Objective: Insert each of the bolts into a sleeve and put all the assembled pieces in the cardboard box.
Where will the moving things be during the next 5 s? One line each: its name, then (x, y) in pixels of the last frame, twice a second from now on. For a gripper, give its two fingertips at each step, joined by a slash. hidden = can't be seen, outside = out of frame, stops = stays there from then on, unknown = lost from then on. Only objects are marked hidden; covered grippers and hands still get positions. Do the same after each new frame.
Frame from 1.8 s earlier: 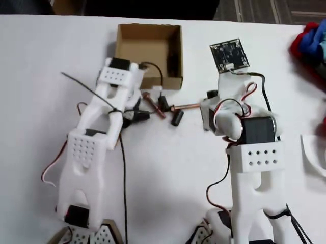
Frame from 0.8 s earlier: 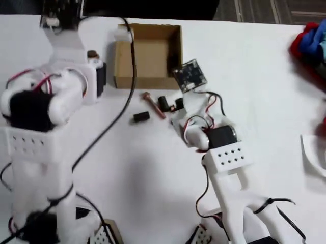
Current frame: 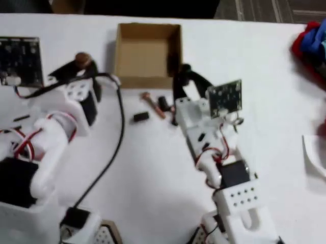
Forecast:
copper bolt: (87, 67) (129, 40) (147, 35) (179, 39) (180, 46) (183, 54) (186, 63) (184, 65) (182, 68) (178, 52) hidden
black sleeve: (185, 73) (186, 71) (186, 72) (186, 72) hidden hidden hidden hidden hidden (178, 56) hidden
left gripper: (80, 63)/(92, 64) (124, 37)/(136, 35) (142, 32)/(154, 31) (173, 34)/(185, 35) (173, 42)/(186, 43) (177, 52)/(190, 54) (174, 61)/(188, 63) (137, 59)/(153, 59) (99, 58)/(119, 55) (69, 77)/(92, 75) (59, 91)/(82, 89)
right gripper: (180, 74)/(191, 73) (180, 73)/(192, 71) (180, 73)/(192, 71) (180, 73)/(192, 71) (180, 73)/(192, 72) (180, 73)/(192, 72) (180, 73)/(192, 72) (178, 75)/(190, 73) (176, 76)/(188, 74) (173, 59)/(184, 56) (164, 51)/(173, 48)

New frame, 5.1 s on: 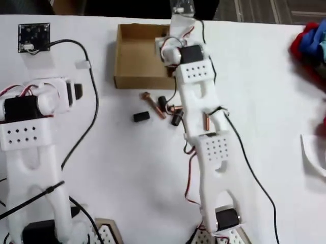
copper bolt: hidden (164, 51) (163, 52) (162, 58) (162, 62) hidden (165, 67) hidden (165, 67) stops
left gripper: (58, 92)/(80, 89) (60, 96)/(82, 94) (60, 96)/(82, 94) (60, 96)/(82, 94) (60, 96)/(82, 94) (60, 95)/(82, 93) (53, 97)/(74, 94) (17, 107)/(36, 101) (0, 113)/(16, 106) (0, 114)/(16, 106) (13, 115)/(30, 108)
right gripper: (162, 51)/(171, 49) (160, 53)/(169, 51) (159, 54)/(167, 52) (158, 59)/(167, 57) (158, 63)/(168, 60) (160, 62)/(172, 59) (164, 64)/(174, 61) (151, 94)/(148, 85) (144, 115)/(137, 103) (142, 121)/(137, 111) (145, 110)/(144, 102)

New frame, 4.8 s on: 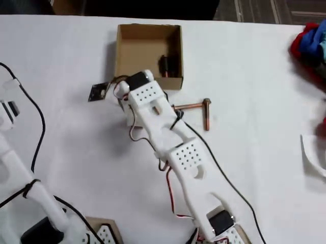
copper bolt: (154, 105) (154, 105) (154, 105) (154, 105) (154, 105) (149, 108) hidden (134, 111) (135, 112) (135, 107) (139, 97)
black sleeve: hidden hidden hidden hidden hidden (236, 98) (236, 98) (236, 98) (236, 98) (235, 100) (230, 102)
left gripper: (0, 114)/(16, 106) (33, 116)/(51, 111) (72, 117)/(91, 117) (127, 96)/(145, 99) (139, 101)/(156, 105) (141, 106)/(155, 106) (134, 105)/(146, 106) (131, 105)/(146, 109) (132, 106)/(143, 109) (133, 101)/(141, 103) (137, 89)/(145, 91)
right gripper: (142, 121)/(138, 113) (150, 92)/(153, 86) (164, 64)/(173, 61) (215, 82)/(225, 82) (225, 93)/(235, 93) (231, 100)/(241, 100) (231, 100)/(241, 100) (231, 100)/(241, 100) (231, 100)/(241, 100) (230, 101)/(240, 102) (225, 104)/(235, 104)

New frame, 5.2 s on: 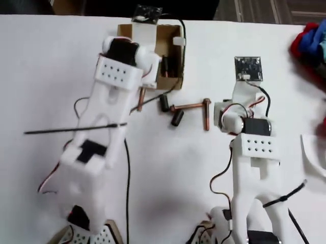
copper bolt: (142, 93) (145, 83) (167, 67) (183, 73) (205, 81) (208, 80) (205, 78) (204, 77) (205, 80) (207, 85) (208, 90)
black sleeve: (227, 104) (216, 109) (191, 112) (192, 108) hidden hidden (204, 108) stops
left gripper: (140, 83)/(148, 85) (141, 80)/(150, 82) (161, 62)/(172, 68) (178, 68)/(188, 72) (200, 75)/(210, 80) (203, 74)/(214, 79) (199, 72)/(211, 76) (199, 71)/(210, 76) (200, 74)/(211, 79) (201, 80)/(212, 85) (203, 85)/(214, 90)
right gripper: (223, 105)/(232, 105) (210, 111)/(222, 111) (185, 113)/(197, 111) (187, 110)/(198, 108) (193, 108)/(204, 106) (193, 109)/(204, 106) (198, 108)/(210, 106) stops

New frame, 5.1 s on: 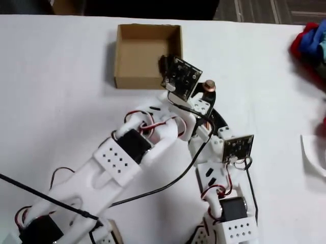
copper bolt: (208, 91) (203, 95) (200, 101) (203, 105) (196, 99) (179, 44) (169, 49) (159, 53) (153, 59) (153, 66) hidden
black sleeve: (203, 109) (202, 108) (201, 109) (202, 110) (197, 104) (179, 46) hidden hidden hidden hidden hidden
left gripper: (203, 86)/(214, 91) (194, 88)/(208, 94) (179, 81)/(198, 86) (141, 62)/(158, 68) (65, 86)/(86, 89) (48, 90)/(70, 88) (46, 97)/(68, 95) (44, 105)/(66, 102) (44, 108)/(66, 106) stops
right gripper: (197, 109)/(208, 108) (196, 109)/(208, 107) (194, 108)/(207, 107) (197, 109)/(208, 108) (191, 104)/(203, 102) (174, 48)/(184, 46) (164, 52)/(174, 49) (155, 55)/(164, 52) (149, 60)/(157, 58) (149, 66)/(158, 63) (149, 62)/(162, 59)

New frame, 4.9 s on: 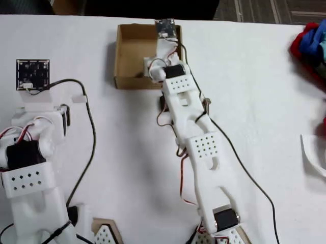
left gripper: (44, 108)/(66, 106) (44, 107)/(66, 105) (44, 106)/(66, 104) (48, 113)/(69, 111) (49, 113)/(69, 111) (59, 111)/(79, 111) (83, 108)/(102, 110) (107, 105)/(125, 110) (130, 104)/(148, 108) (154, 104)/(172, 105) (174, 105)/(190, 99)
right gripper: (148, 64)/(161, 60) (155, 57)/(168, 54) (166, 68)/(179, 65) (162, 100)/(174, 94) (170, 115)/(183, 112) (182, 114)/(194, 113) (208, 102)/(220, 102) (234, 90)/(245, 92) (245, 96)/(255, 98) (246, 114)/(255, 117) (247, 129)/(256, 132)

